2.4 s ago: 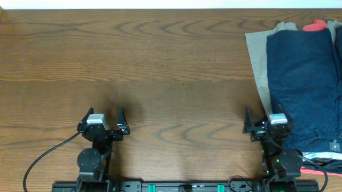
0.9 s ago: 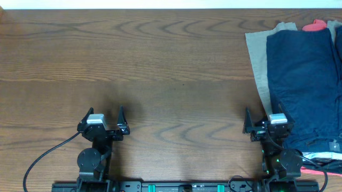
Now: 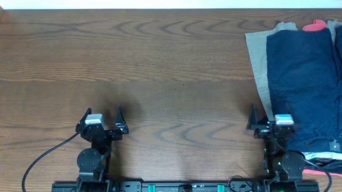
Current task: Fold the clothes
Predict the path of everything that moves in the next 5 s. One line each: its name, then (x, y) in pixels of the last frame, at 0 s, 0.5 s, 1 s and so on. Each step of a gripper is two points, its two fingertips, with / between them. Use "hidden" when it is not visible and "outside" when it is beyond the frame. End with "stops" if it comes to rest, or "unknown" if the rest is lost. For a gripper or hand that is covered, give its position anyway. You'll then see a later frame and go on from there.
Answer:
navy blue shorts: (308, 89) (308, 89) (308, 89) (308, 89) (308, 89) (308, 89) (308, 89) (308, 89) (308, 89) (308, 88) (301, 83)
robot's left gripper: (91, 110)/(118, 107) (91, 113)/(117, 108) (90, 92)/(117, 87) (93, 84)/(120, 79) stops
robot's right gripper: (254, 103)/(287, 103) (268, 96)/(302, 101) (264, 72)/(296, 68) (256, 64)/(285, 59) (277, 65)/(302, 76) (268, 76)/(284, 84) (274, 82)/(277, 83) (274, 81)/(275, 81) (267, 79)/(276, 82) (274, 78)/(274, 78) (262, 57)/(262, 57)

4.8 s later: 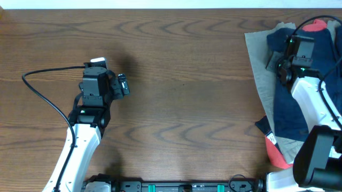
navy blue shorts: (308, 85) (286, 84) (262, 87) (253, 87) (252, 87) (252, 87) (252, 87) (252, 87) (253, 88) (255, 88) (253, 86)
robot's left gripper: (94, 82)/(121, 77) (94, 82)/(121, 77) (100, 81)/(126, 78) (131, 86)/(153, 83) (176, 105)/(196, 102) (208, 122)/(211, 121) (161, 103)/(162, 103) (136, 75)/(138, 74) (183, 104)/(196, 101) (209, 119)/(215, 118) (196, 113)/(197, 113)
robot's right gripper: (277, 59)/(277, 59) (221, 61)/(221, 61) (178, 80)/(183, 78) (197, 83)/(221, 78) (243, 77)/(268, 82) (254, 80)/(279, 87) (252, 85)/(277, 92) (250, 85)/(275, 91) (250, 86)/(275, 92) (250, 86)/(275, 93) (253, 90)/(278, 96)

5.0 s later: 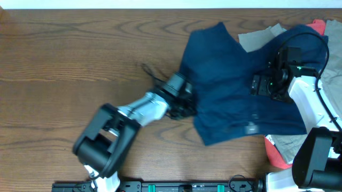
navy blue shorts: (253, 86) (183, 72) (164, 72) (161, 74) (148, 85) (143, 88) (141, 90) (139, 88) (139, 86) (141, 82) (143, 77)
robot's left gripper: (196, 113)/(197, 113) (104, 57)/(112, 48) (134, 107)/(150, 90) (167, 123)/(169, 122) (120, 137)/(120, 136) (104, 151)/(117, 136) (103, 159)/(120, 142) (104, 155)/(119, 138) (116, 158)/(129, 139) (122, 144)/(122, 143) (124, 129)/(124, 128)
robot's right gripper: (253, 90)/(278, 96) (263, 81)/(291, 87) (260, 79)/(288, 86) (259, 80)/(286, 86) (246, 82)/(265, 87) (209, 121)/(228, 125) (207, 128)/(223, 134) (214, 109)/(214, 109) (215, 104)/(215, 104) (220, 105)/(220, 105) (237, 91)/(237, 91)

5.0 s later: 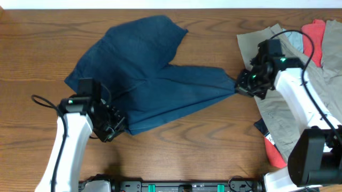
navy blue shorts: (143, 77) (149, 74) (153, 72) (145, 74) (136, 75) (128, 76) (128, 76) (128, 76) (128, 76) (168, 82) (181, 84)
robot's left gripper: (124, 129)/(124, 128) (126, 135)/(127, 135) (111, 111)/(112, 110) (101, 98)/(102, 97) (89, 96)/(90, 92) (67, 98)/(67, 85) (84, 115)/(88, 94) (79, 114)/(87, 93) (79, 114)/(87, 93) (89, 113)/(99, 92) (108, 111)/(124, 95)
robot's right gripper: (237, 91)/(237, 91) (249, 77)/(249, 77) (226, 35)/(226, 35) (195, 21)/(195, 21) (171, 25)/(176, 24) (178, 41)/(195, 38) (180, 53)/(195, 49) (178, 55)/(191, 51) (177, 60)/(177, 60) (226, 70)/(226, 70) (230, 62)/(245, 62)

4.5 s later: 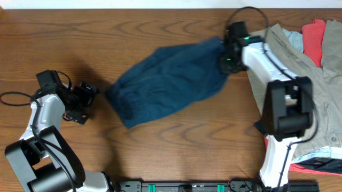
navy blue shorts: (168, 82) (181, 84) (183, 84) (184, 84) (180, 88) (165, 99) (157, 106) (162, 103) (169, 99) (173, 98) (171, 97)
robot's left gripper: (89, 113)/(99, 92) (108, 111)/(124, 95) (116, 108)/(135, 96) (125, 106)/(136, 100) (126, 107)/(126, 107) (118, 106)/(119, 106) (125, 105)/(126, 105) (131, 96)/(131, 96) (170, 80)/(171, 80) (177, 78)/(189, 76) (132, 68)/(144, 61)
robot's right gripper: (226, 70)/(226, 70) (230, 62)/(245, 62) (226, 50)/(239, 49) (225, 51)/(237, 50) (220, 62)/(221, 62) (176, 93)/(176, 93) (146, 119)/(146, 119) (155, 104)/(156, 104) (198, 77)/(198, 77) (208, 80)/(212, 79) (195, 72)/(200, 70)

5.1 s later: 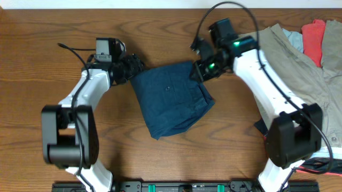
navy blue shorts: (170, 97) (175, 106) (184, 101) (184, 101) (185, 101) (179, 101) (96, 71) (83, 73) (69, 76) (61, 74) (60, 74)
robot's left gripper: (133, 73)/(145, 66) (133, 105)/(141, 100) (130, 117)/(150, 106) (141, 100)/(158, 93) (152, 106)/(169, 102) (152, 106)/(153, 106) (75, 88)/(76, 87) (33, 112)/(49, 92) (43, 92)/(60, 71) (83, 87)/(103, 73) (69, 108)/(88, 97)
robot's right gripper: (189, 79)/(193, 78) (199, 108)/(203, 107) (209, 91)/(219, 88) (208, 92)/(220, 88) (209, 93)/(221, 89) (211, 86)/(224, 82) (225, 64)/(242, 61) (226, 64)/(244, 62) (226, 65)/(244, 63) (227, 68)/(245, 65) (227, 69)/(245, 66)

